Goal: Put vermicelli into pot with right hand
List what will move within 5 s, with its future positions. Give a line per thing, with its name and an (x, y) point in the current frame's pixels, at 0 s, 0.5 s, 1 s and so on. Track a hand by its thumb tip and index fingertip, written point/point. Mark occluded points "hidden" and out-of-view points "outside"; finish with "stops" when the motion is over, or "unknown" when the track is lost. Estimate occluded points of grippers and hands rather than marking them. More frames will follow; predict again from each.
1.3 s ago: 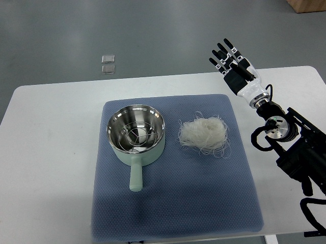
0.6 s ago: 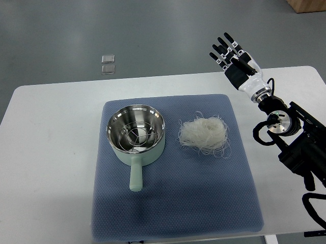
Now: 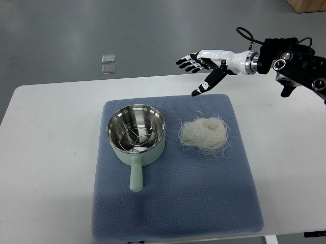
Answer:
white vermicelli bundle: (204, 134) (204, 134) (204, 134) (204, 136) (204, 130) (203, 93) (177, 74) (139, 99) (133, 117) (135, 123) (136, 127)
right robot hand: (193, 95)/(177, 63) (201, 113)/(180, 86) (209, 131)/(183, 109) (211, 138)/(194, 126) (211, 133)/(204, 131) (213, 94)/(203, 92) (186, 75)/(176, 74) (145, 100)/(137, 99) (139, 117)/(131, 116) (141, 122)/(123, 111) (132, 105)/(109, 77)

